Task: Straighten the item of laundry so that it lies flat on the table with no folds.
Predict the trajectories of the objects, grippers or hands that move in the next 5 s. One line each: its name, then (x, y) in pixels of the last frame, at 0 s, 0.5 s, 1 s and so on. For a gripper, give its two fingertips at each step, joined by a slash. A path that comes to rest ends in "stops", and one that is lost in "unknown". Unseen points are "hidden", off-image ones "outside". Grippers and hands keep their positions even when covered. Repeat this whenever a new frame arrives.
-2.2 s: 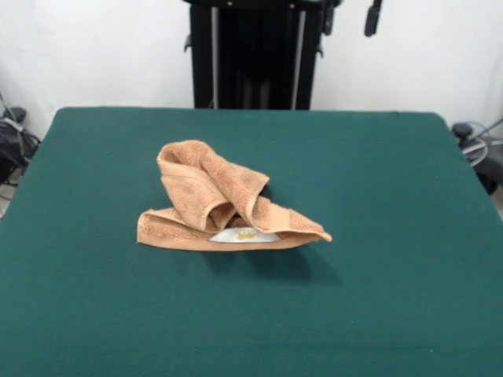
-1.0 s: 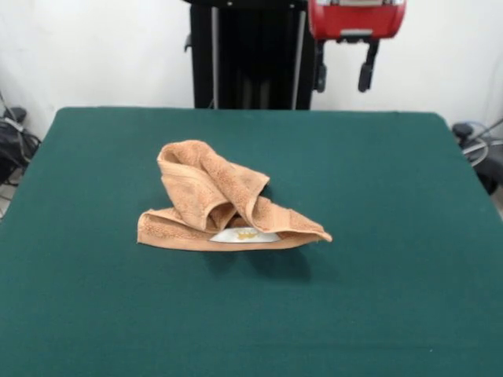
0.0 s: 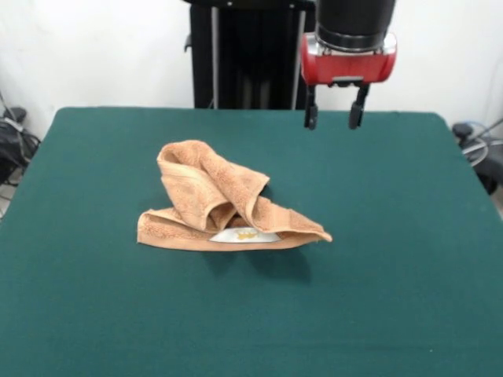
gripper: (350, 126)/(318, 128) (351, 136)/(319, 138) (354, 147)/(321, 149) (346, 147)/(313, 149) (318, 150)/(284, 150) (282, 152)/(247, 152) (251, 143)/(217, 142) (264, 127)/(231, 127) (273, 122)/(242, 122) (274, 123)/(244, 124) (280, 120)/(250, 121)

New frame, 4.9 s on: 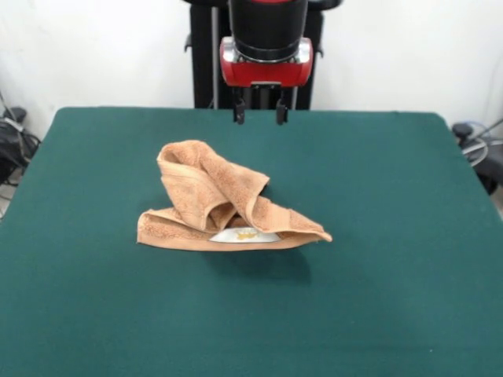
gripper: (281, 120)/(251, 121) (299, 106)/(269, 107) (302, 92)/(273, 93) (295, 100)/(265, 100) (277, 125)/(244, 124) (267, 130)/(234, 128) (270, 133)/(237, 131) (274, 139)/(242, 137) (279, 142)/(248, 141) (276, 147)/(246, 147) (274, 159)/(245, 158)

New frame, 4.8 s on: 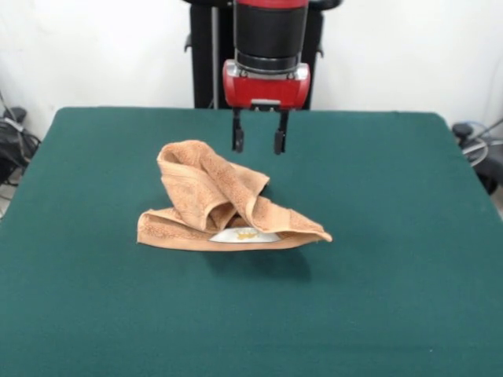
gripper: (277, 147)/(246, 146) (274, 157)/(245, 157) (276, 170)/(247, 170) (277, 183)/(249, 183) (281, 185)/(254, 185) (284, 176)/(258, 176) (284, 175)/(259, 176) (284, 175)/(259, 176) (288, 173)/(262, 173) (282, 166)/(256, 165) (271, 161)/(245, 159)

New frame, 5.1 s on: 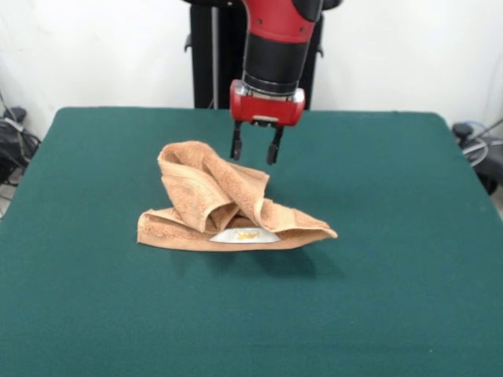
gripper: (268, 161)/(242, 159) (270, 150)/(245, 146) (276, 128)/(253, 121) (256, 113)/(232, 103) (240, 112)/(217, 101) (255, 106)/(234, 94) (260, 100)/(240, 87) (258, 105)/(237, 93) (259, 111)/(239, 99) (267, 117)/(248, 106) (268, 121)/(249, 110)

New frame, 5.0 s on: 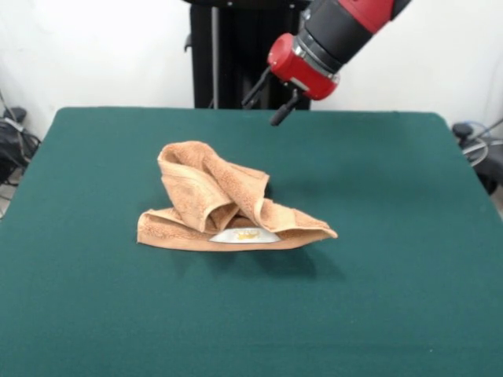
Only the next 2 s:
gripper: (268, 121)/(249, 109) (266, 116)/(247, 104) (266, 112)/(248, 100) (260, 110)/(242, 97) (262, 110)/(244, 98)

